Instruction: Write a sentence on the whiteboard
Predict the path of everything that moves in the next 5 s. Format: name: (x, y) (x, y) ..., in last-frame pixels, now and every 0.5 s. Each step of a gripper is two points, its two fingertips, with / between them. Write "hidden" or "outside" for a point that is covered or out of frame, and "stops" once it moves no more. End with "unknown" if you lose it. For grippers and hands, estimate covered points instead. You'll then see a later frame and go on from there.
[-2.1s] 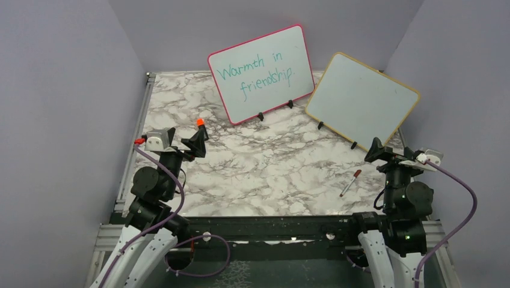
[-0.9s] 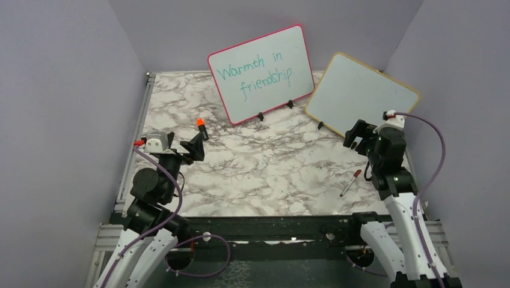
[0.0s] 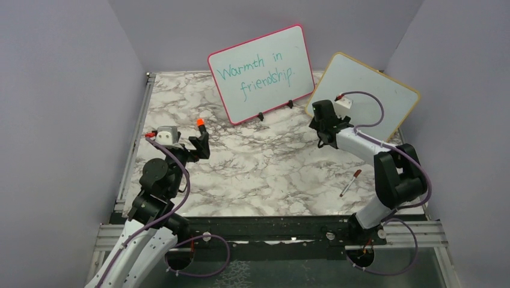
yellow-framed whiteboard: (362, 103) (362, 103) (362, 103) (354, 105) (319, 114) (301, 122) (293, 129) (290, 133) stops
robot's right gripper: (318, 123)/(334, 131) (318, 123)/(325, 127) (321, 125)/(321, 125) (313, 136)/(314, 136) (292, 151)/(293, 151) (278, 166)/(279, 166) (277, 174)/(278, 174) (277, 178)/(286, 175) (291, 167)/(311, 166) (327, 161)/(345, 170) (341, 176)/(352, 186)

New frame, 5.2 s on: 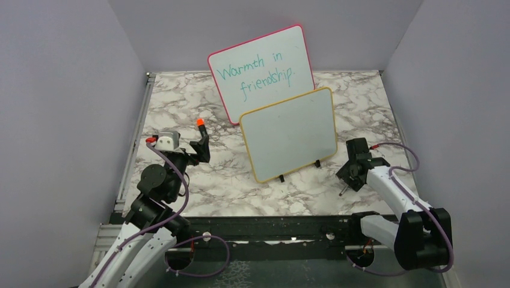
white marker pen: (350, 184) (347, 178) (347, 165) (338, 141) (308, 137) (285, 142) (277, 143) (273, 142) (270, 142) (264, 140) (264, 134)
red marker cap: hidden hidden hidden (340, 125) (302, 122) (274, 129) (266, 131) (262, 131) (258, 131) (248, 131) (247, 128)
robot's left gripper: (180, 133)/(207, 135) (185, 132)/(211, 136) (196, 130)/(222, 136) (211, 123)/(235, 132) (234, 125)/(254, 139) (246, 120)/(264, 126) (252, 126)/(262, 126) (260, 124)/(264, 124) (261, 125)/(261, 125) (245, 123)/(246, 123) (244, 120)/(245, 119)
robot's right gripper: (342, 178)/(350, 186) (343, 180)/(344, 181) (347, 164)/(348, 165) (338, 143)/(339, 144) (307, 141)/(308, 140) (286, 147)/(286, 146) (278, 146)/(278, 145) (274, 146)/(275, 145) (272, 147)/(273, 146) (271, 145)/(277, 137) (268, 139)/(272, 133)

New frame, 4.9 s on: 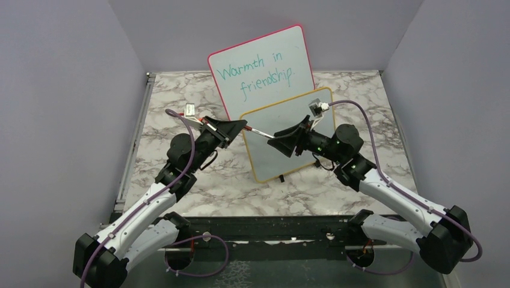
white marker pen: (264, 134) (263, 134) (263, 134) (263, 134) (263, 136) (264, 139) (271, 143) (283, 141) (288, 139) (291, 136) (295, 135)
red marker cap: (247, 127) (248, 129) (248, 129) (248, 129) (248, 131) (245, 133) (232, 131) (224, 138) (221, 146) (220, 154) (222, 157)
robot's left gripper: (244, 120)/(245, 120) (245, 122)/(245, 121) (245, 121)/(245, 121) (245, 122)/(245, 121) (246, 122)/(246, 121) (244, 127)/(244, 127) (227, 123)/(227, 122) (221, 129)/(222, 129) (214, 144)/(215, 144) (220, 150)/(221, 150) (217, 154)/(223, 153)
robot's right gripper: (268, 141)/(273, 135) (266, 136)/(268, 132) (265, 136)/(266, 134) (265, 136)/(266, 134) (265, 136)/(266, 135) (266, 141)/(267, 140) (275, 149)/(276, 147) (286, 145)/(287, 143) (290, 141)/(291, 140) (292, 139)/(293, 138) (295, 139)/(296, 137)

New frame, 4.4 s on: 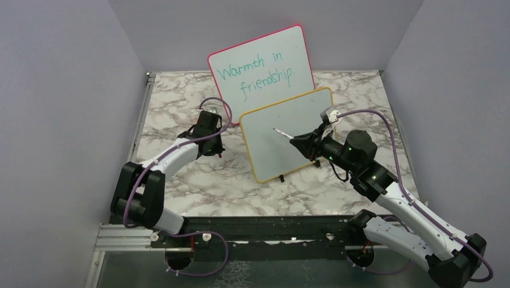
white marker pen: (290, 137) (294, 135) (298, 133) (296, 131) (291, 133) (280, 132) (270, 133) (263, 135) hidden hidden hidden
robot's left gripper: (219, 149)/(220, 149) (219, 154)/(221, 154) (207, 144)/(229, 142) (201, 117)/(223, 117) (217, 110)/(233, 114) (238, 107)/(245, 110) (246, 111)/(248, 112) (248, 113)/(248, 114) stops
robot's right gripper: (291, 140)/(293, 138) (294, 138)/(296, 137) (297, 135)/(299, 134) (296, 131)/(298, 129) (290, 132)/(292, 131) (276, 134)/(278, 132) (269, 135)/(272, 133) (259, 137)/(262, 135) (256, 137)/(259, 135) stops

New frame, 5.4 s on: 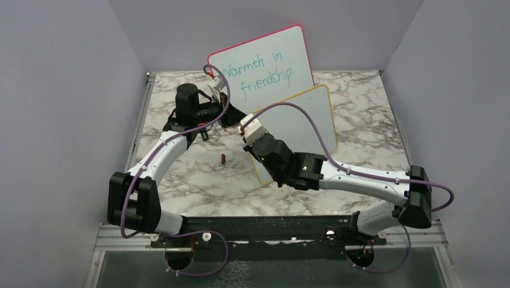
robot's right gripper: (254, 137)/(257, 135) (257, 141)/(259, 139) (259, 147)/(261, 145) (260, 152)/(262, 150) (262, 146)/(265, 144) (262, 137)/(265, 136) (263, 135)/(266, 134) (264, 134)/(266, 132) (263, 138)/(265, 137) (261, 144)/(264, 143) (261, 145)/(263, 143)

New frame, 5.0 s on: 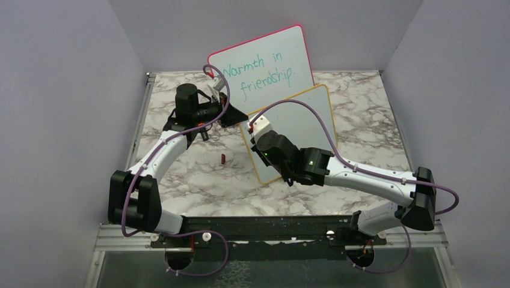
robot's right gripper: (261, 145)/(263, 143) (261, 145)/(263, 143) (265, 146)/(267, 144) (270, 148)/(272, 146) (273, 144)/(275, 142) (272, 138)/(274, 137) (271, 139)/(273, 137) (272, 139)/(274, 137) (273, 141)/(275, 139) stops

